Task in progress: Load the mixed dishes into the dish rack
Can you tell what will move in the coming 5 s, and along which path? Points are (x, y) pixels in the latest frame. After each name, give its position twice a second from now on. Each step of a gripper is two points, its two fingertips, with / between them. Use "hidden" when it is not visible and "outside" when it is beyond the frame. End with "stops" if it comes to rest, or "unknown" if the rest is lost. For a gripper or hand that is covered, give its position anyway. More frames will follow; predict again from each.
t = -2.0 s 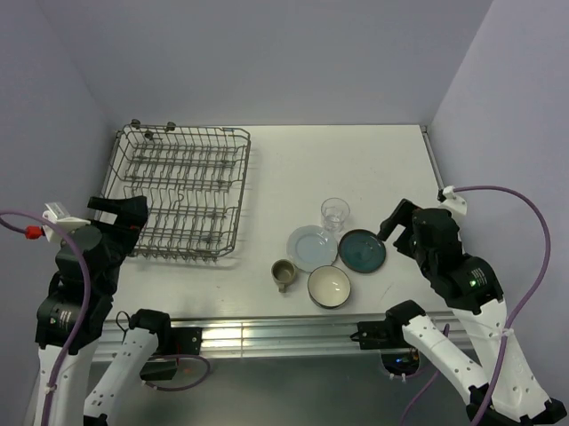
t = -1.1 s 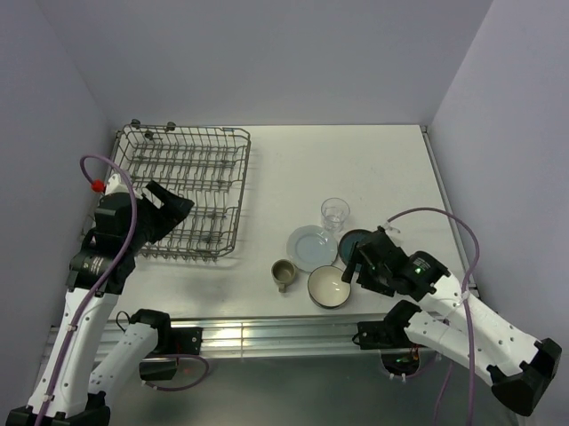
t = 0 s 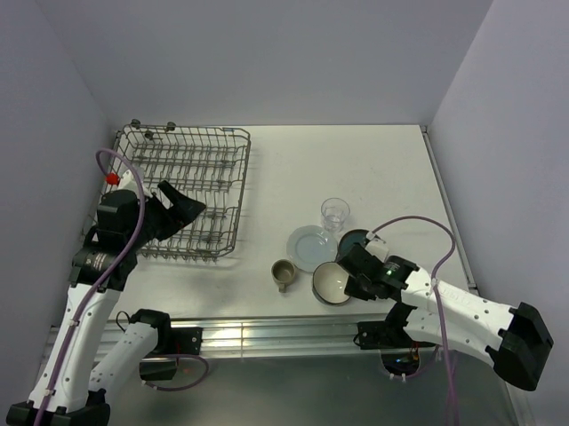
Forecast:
teal and cream bowl: (333, 283) (312, 251) (281, 240) (281, 229) (277, 226) (276, 227) (276, 228) (275, 227) (271, 225) (250, 209) (208, 174)
robot's left gripper: (183, 218)/(204, 205) (227, 224)/(242, 215) (251, 232)/(264, 221) (257, 234)/(269, 223) (262, 233)/(272, 222) (263, 234)/(271, 224) (263, 234)/(271, 224) (259, 234)/(268, 224) (258, 233)/(266, 223) (236, 221)/(250, 210) (185, 171)/(211, 161)
robot's right gripper: (350, 291)/(350, 291) (326, 257)/(327, 257) (295, 242)/(296, 242) (294, 233)/(295, 233) (288, 230)/(289, 230) (288, 231)/(289, 231) (289, 231)/(290, 231) (287, 229)/(289, 230) (283, 220)/(298, 221) (297, 197)/(319, 202) (318, 186)/(341, 191)

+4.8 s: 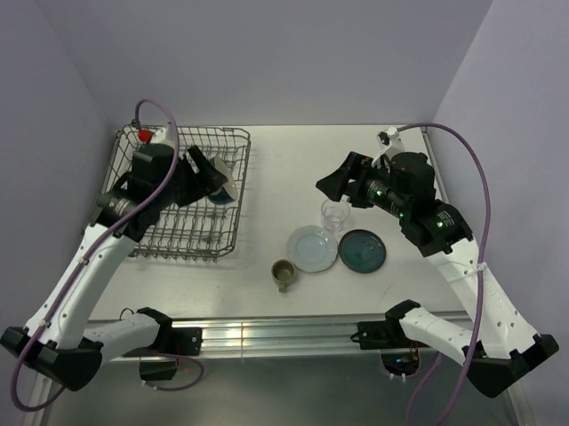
teal and cream bowl: (220, 180) (185, 162) (188, 165) (179, 169) (182, 168) (190, 165) (194, 160) (202, 155) (205, 151) stops
robot's left gripper: (202, 188)/(224, 178) (166, 161)/(192, 154) (177, 141)/(177, 141) (168, 142)/(170, 142) (170, 172)/(178, 170) (161, 182)/(176, 174) (173, 182)/(185, 174) (177, 171)/(189, 162) (178, 170)/(189, 160) (177, 165)/(188, 154) (182, 160)/(191, 150)
robot's right gripper: (318, 182)/(341, 187) (321, 197)/(343, 200) (325, 208)/(348, 210) (327, 211)/(350, 213) (327, 215)/(351, 217) (328, 217)/(351, 220) (331, 219)/(355, 221) (329, 221)/(353, 223) (327, 224)/(351, 226) stops

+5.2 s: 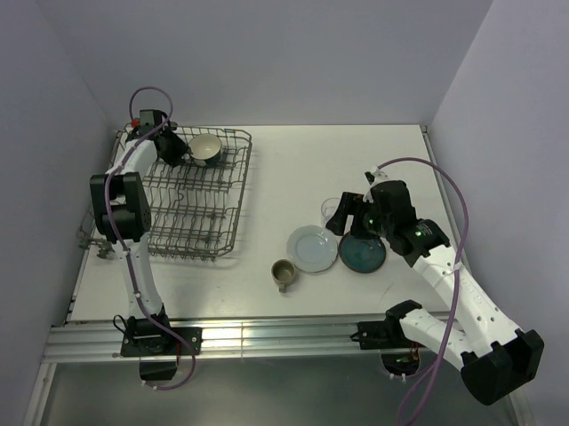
teal and cream bowl: (205, 150) (205, 148) (189, 146) (205, 161) (229, 172) (234, 182) (235, 184) (232, 184) (227, 187) (222, 191) (215, 196)
robot's left gripper: (184, 161)/(191, 153) (192, 158)/(193, 157) (171, 154)/(171, 154) (187, 169)/(188, 168) (216, 184)/(216, 184) (220, 190)/(220, 190) (220, 191)/(220, 191) (218, 190)/(218, 190) (211, 195)/(218, 190) (195, 199)/(211, 186) (159, 200)/(181, 182)
robot's right gripper: (328, 224)/(351, 227) (328, 224)/(351, 227) (326, 223)/(350, 225) (302, 210)/(323, 212) (257, 188)/(273, 192) (242, 188)/(258, 192) (238, 184)/(254, 190) (236, 182)/(249, 190) (232, 184)/(244, 193) (226, 188)/(240, 196) (210, 190)/(229, 195)

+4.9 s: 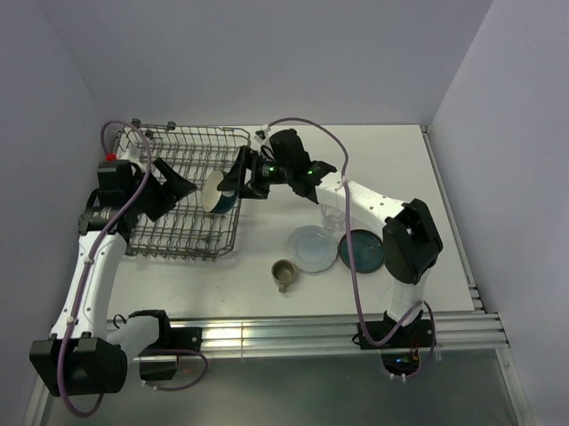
teal and cream bowl: (219, 193) (204, 206) (204, 215) hidden hidden hidden (202, 225) stops
robot's left gripper: (174, 204)/(195, 187) (118, 197)/(141, 172) (112, 203)/(135, 176) (111, 204)/(133, 177) (113, 203)/(136, 177) (116, 202)/(138, 177) (122, 200)/(143, 176) (185, 201)/(207, 189) (205, 207)/(227, 197) (206, 209)/(229, 200) (218, 212)/(240, 205)
robot's right gripper: (218, 188)/(234, 195) (191, 204)/(214, 201) (194, 217)/(216, 203) (203, 222)/(219, 203) (205, 227)/(217, 206) (197, 231)/(213, 207) (204, 225)/(223, 202) (266, 235)/(292, 223) (287, 270)/(301, 265) (287, 269)/(291, 267) (285, 263)/(285, 263)

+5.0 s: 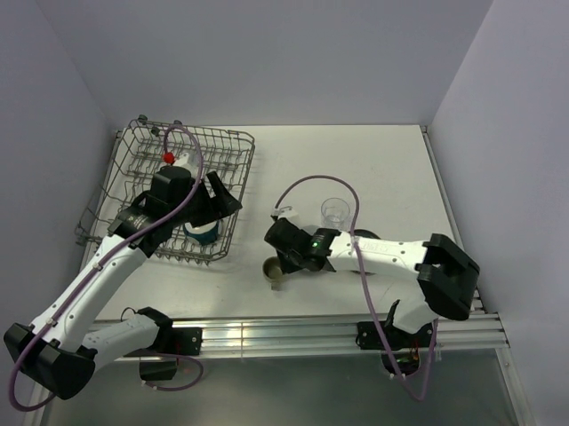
olive-grey mug: (275, 271) (294, 203) (284, 203) (279, 196) (276, 194) (273, 191) (274, 191) (271, 186) (229, 125) hidden hidden
robot's left gripper: (218, 212)/(240, 205) (251, 209)/(263, 206) (266, 209)/(270, 208) (271, 213)/(270, 211) (273, 214)/(267, 210) (273, 209)/(269, 207) (274, 208)/(273, 207) (273, 206)/(272, 206) (230, 141)/(232, 139) (211, 168)/(214, 167) (217, 175)/(220, 174)
robot's right gripper: (285, 263)/(285, 263) (307, 198)/(307, 198) (295, 199)/(295, 199) (292, 189)/(292, 189) (288, 187)/(288, 187) (285, 184)/(285, 184) (285, 184)/(285, 184) (282, 187)/(299, 184) (324, 184)/(352, 190) (334, 198)/(363, 204) (335, 206)/(365, 211)

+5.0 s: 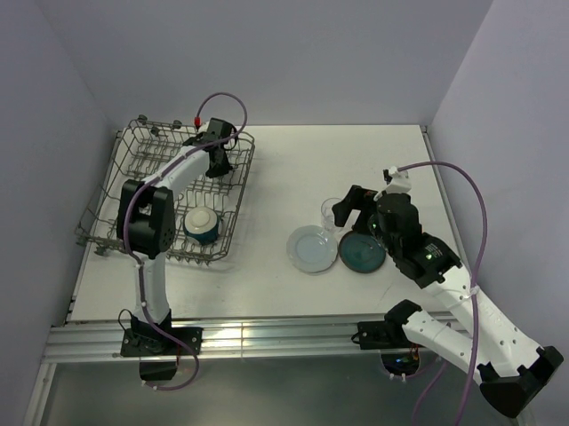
clear drinking glass: (334, 215) (334, 215) (334, 215) (333, 211) (329, 200) (316, 193) (304, 186) (298, 186) (294, 187) (274, 176) (204, 136)
robot's left gripper: (217, 175)/(220, 174) (207, 180)/(232, 173) (205, 181)/(231, 173) (224, 185)/(251, 177) (237, 194)/(260, 186) (276, 214)/(283, 198) (283, 204)/(280, 190) (285, 202)/(281, 187) (287, 199)/(279, 183) (288, 199)/(280, 183) (194, 145)/(198, 130)
robot's right gripper: (335, 206)/(365, 211) (334, 210)/(364, 215) (338, 209)/(368, 216) (338, 211)/(357, 216) (344, 204)/(344, 204) (327, 182)/(327, 182) (315, 189)/(315, 190) (306, 189)/(307, 189) (302, 190)/(302, 190) (299, 188)/(302, 193) (323, 178)/(345, 188)

